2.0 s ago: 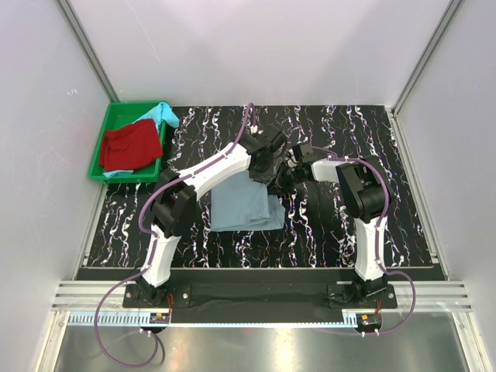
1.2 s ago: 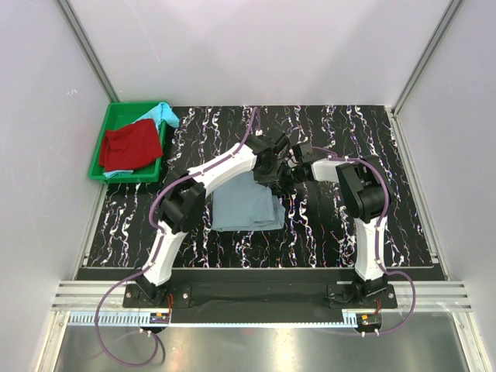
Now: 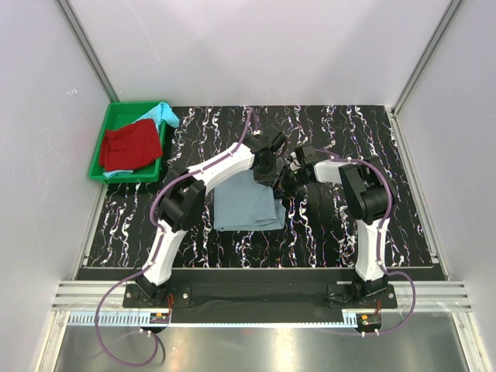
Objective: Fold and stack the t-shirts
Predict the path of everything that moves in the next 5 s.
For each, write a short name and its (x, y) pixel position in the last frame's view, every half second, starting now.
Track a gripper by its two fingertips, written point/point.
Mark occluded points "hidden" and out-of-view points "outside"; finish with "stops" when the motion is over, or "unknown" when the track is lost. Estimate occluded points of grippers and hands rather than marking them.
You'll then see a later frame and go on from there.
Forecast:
robot's left gripper: (270, 185)/(270, 185) (272, 186)/(272, 186) (273, 185)/(273, 185) (273, 183)/(281, 182) (244, 189)/(253, 187) (233, 211)/(239, 209) (227, 223)/(233, 222) (233, 201)/(240, 200) (231, 220)/(237, 218) (233, 186)/(239, 184) (225, 178)/(231, 175)
robot's right gripper: (267, 198)/(267, 198) (267, 198)/(267, 198) (272, 197)/(272, 197) (282, 195)/(284, 196) (286, 196)/(294, 202) (272, 214)/(275, 216) (283, 230)/(286, 232) (277, 197)/(281, 200) (278, 179)/(280, 183) (285, 169)/(288, 173) (270, 165)/(273, 169)

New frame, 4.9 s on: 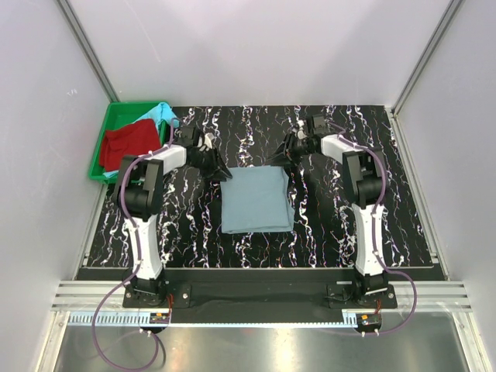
folded grey-blue t-shirt: (257, 198) (259, 198) (259, 197) (260, 198) (267, 210) (268, 211) (272, 210) (313, 178) (340, 150) (354, 136) (359, 131)
robot's left gripper: (226, 179)/(232, 176) (218, 177)/(225, 173) (212, 219)/(222, 215) (228, 225)/(229, 224) (256, 249)/(263, 246) (233, 244)/(241, 243) (225, 232)/(233, 233) (220, 227)/(228, 227) (225, 227)/(232, 226) (228, 224)/(235, 223) (229, 222)/(236, 221)
robot's right gripper: (269, 160)/(272, 164) (291, 161)/(296, 168) (287, 196)/(299, 204) (280, 233)/(292, 244) (297, 226)/(306, 239) (299, 220)/(309, 231) (310, 219)/(310, 219) (345, 166)/(345, 166) (366, 131)/(366, 131) (384, 123)/(384, 123) (377, 115)/(388, 118)

